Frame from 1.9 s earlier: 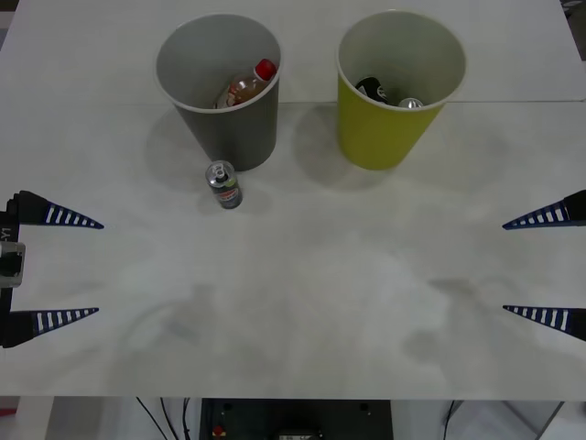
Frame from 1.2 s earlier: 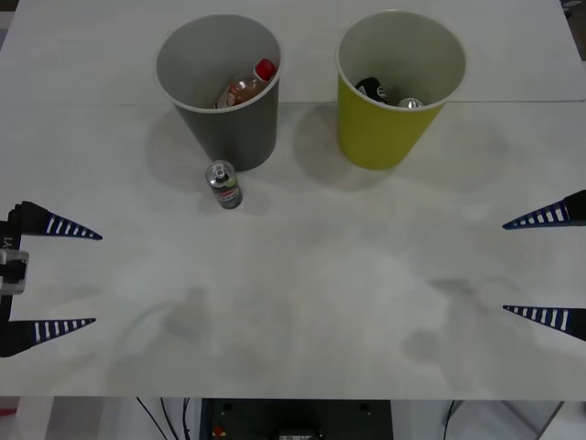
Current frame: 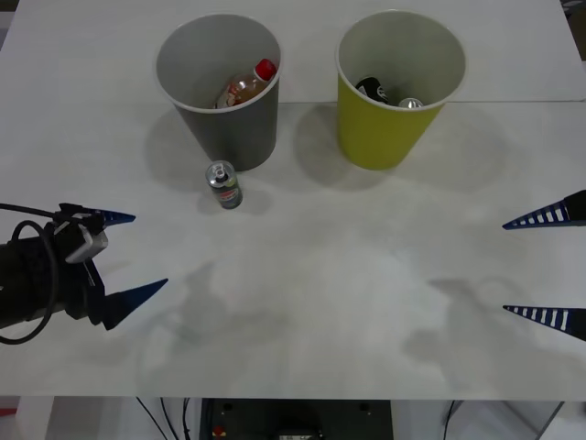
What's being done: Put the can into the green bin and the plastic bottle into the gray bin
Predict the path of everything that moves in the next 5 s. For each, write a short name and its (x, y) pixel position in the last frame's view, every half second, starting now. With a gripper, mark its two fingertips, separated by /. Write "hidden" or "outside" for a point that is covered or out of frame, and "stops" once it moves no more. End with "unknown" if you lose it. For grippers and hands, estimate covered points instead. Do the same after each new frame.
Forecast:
black Pepsi can with silver top: (224, 184) (224, 184) (224, 184) (224, 184) (224, 184) (224, 184) (224, 184) (224, 184) (224, 184) (222, 185) (212, 191)
robot's left gripper: (161, 281)/(132, 224) (192, 265)/(151, 218) (206, 247)/(162, 210) (221, 238)/(173, 210) (232, 227)/(182, 203) (240, 219)/(191, 198) (247, 208)/(199, 189) (252, 196)/(204, 177) (254, 188)/(207, 169) (237, 182)/(223, 176) (234, 185)/(231, 183)

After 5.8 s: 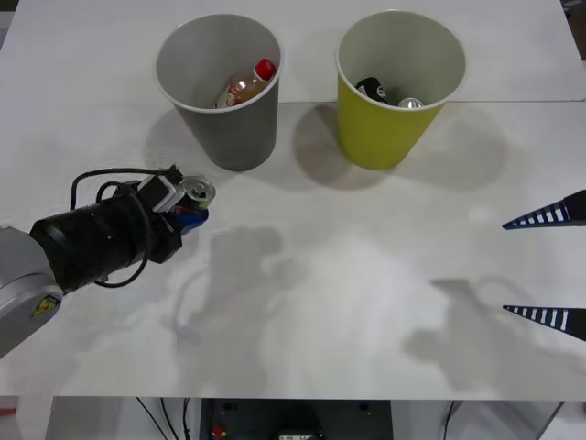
black Pepsi can with silver top: (195, 199) (216, 173) (238, 146) (261, 119) (310, 80) (359, 41) hidden hidden (396, 96) (400, 98) (401, 99)
robot's left gripper: (200, 203)/(198, 200) (177, 186)/(174, 183) (215, 184)/(213, 180) (267, 128)/(264, 124) (341, 53)/(338, 50) (376, 28)/(373, 25) (412, 4)/(409, 1) outside (448, 20)/outside (428, 33)/outside (355, 14)/outside

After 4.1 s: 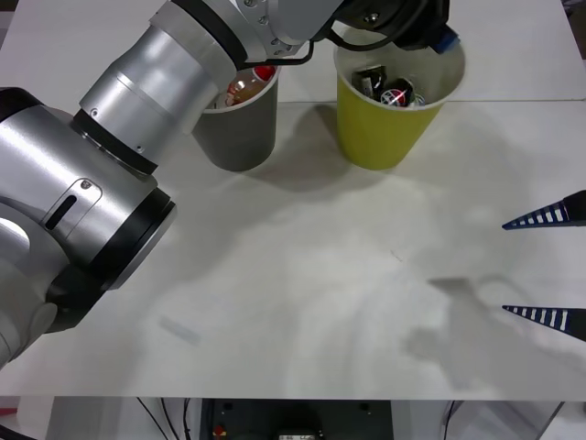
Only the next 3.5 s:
robot's left gripper: (453, 31)/outside (411, 28)/outside (327, 17)/outside (226, 90)/(191, 35) (155, 174)/(130, 106) (111, 241)/(99, 166) (101, 287)/(97, 209) (89, 320)/(90, 240)

